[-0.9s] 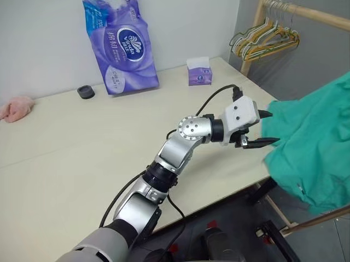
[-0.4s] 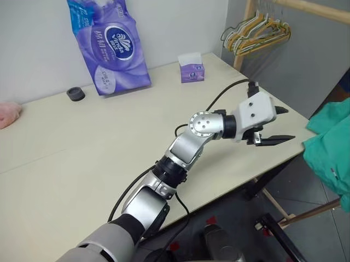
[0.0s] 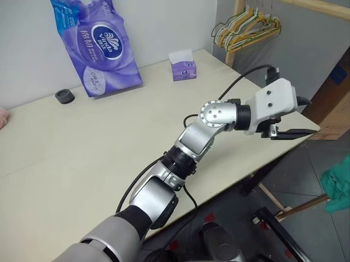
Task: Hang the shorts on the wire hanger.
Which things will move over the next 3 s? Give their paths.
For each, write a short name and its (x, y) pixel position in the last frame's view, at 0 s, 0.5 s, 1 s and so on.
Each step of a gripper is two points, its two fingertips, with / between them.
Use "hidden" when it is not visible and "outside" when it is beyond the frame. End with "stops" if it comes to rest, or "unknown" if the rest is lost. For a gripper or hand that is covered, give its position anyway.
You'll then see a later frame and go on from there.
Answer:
green shorts: (338, 185) (336, 172) (338, 157) (336, 170) (344, 221) (342, 241) (337, 223)
left gripper: (312, 102)/(317, 132) (316, 100)/(320, 130) (317, 99)/(321, 129) (240, 98)/(250, 116) (142, 109)/(160, 113) (119, 130)/(138, 130) (118, 127)/(137, 127)
right gripper: outside outside outside (294, 88)/(325, 76) (225, 113)/(248, 103) (215, 121)/(236, 114) (213, 118)/(234, 111)

